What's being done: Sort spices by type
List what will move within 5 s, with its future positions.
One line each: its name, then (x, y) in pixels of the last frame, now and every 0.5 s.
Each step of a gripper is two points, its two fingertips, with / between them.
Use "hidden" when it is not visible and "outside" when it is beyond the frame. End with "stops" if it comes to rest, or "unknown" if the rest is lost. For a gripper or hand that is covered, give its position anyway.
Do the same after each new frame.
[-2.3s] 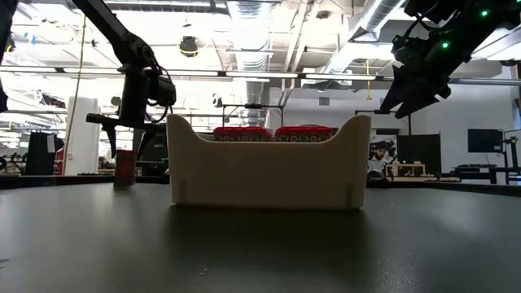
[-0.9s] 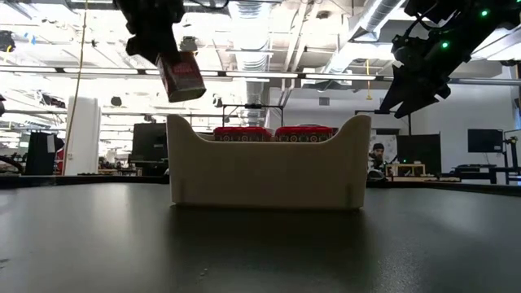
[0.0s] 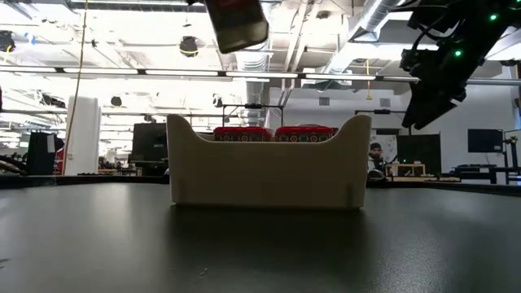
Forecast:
red smoked paprika tin: (234, 12) (247, 48) (234, 96) (226, 116) (235, 132) (240, 132) (238, 134) (231, 141) (225, 146) (227, 148) (231, 156)
robot's left gripper: (220, 14)/outside (231, 42)/(225, 22) (220, 83)/(209, 72) (215, 97)/(204, 88) (219, 115)/(208, 107) (230, 113)/(220, 102) (230, 113)/(222, 102) (214, 116)/(204, 107) (215, 127)/(202, 119) (218, 129)/(206, 122) (219, 129)/(208, 119)

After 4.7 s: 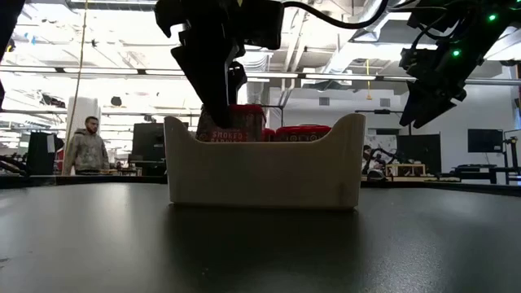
red smoked paprika tin: (229, 149) (233, 160) stops
robot's left gripper: (219, 129)/(207, 121) (218, 125)/(206, 113) (210, 97)/(202, 83) (208, 65)/(199, 47) (209, 69)/(205, 55) (170, 89)/(162, 75) (151, 98)/(145, 86) (141, 87)/(130, 74) stops
robot's right gripper: (400, 126)/(415, 128) (400, 126)/(415, 128) (400, 126)/(415, 128) (400, 126)/(415, 128) (400, 126)/(415, 128) (400, 126)/(415, 128) (394, 122)/(410, 126) (394, 122)/(410, 126) (394, 122)/(410, 126) (403, 111)/(404, 122) (423, 65)/(408, 86)

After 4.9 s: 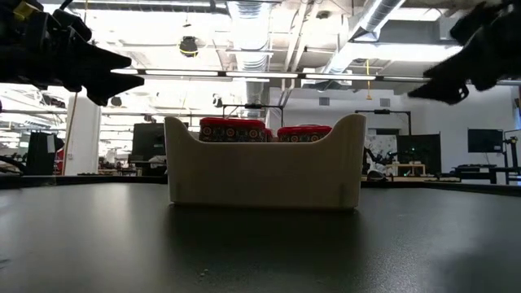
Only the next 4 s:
robot's right gripper: (421, 82)/(408, 100) (424, 59)/(403, 81) (416, 85)/(397, 102) (418, 103)/(398, 117) stops

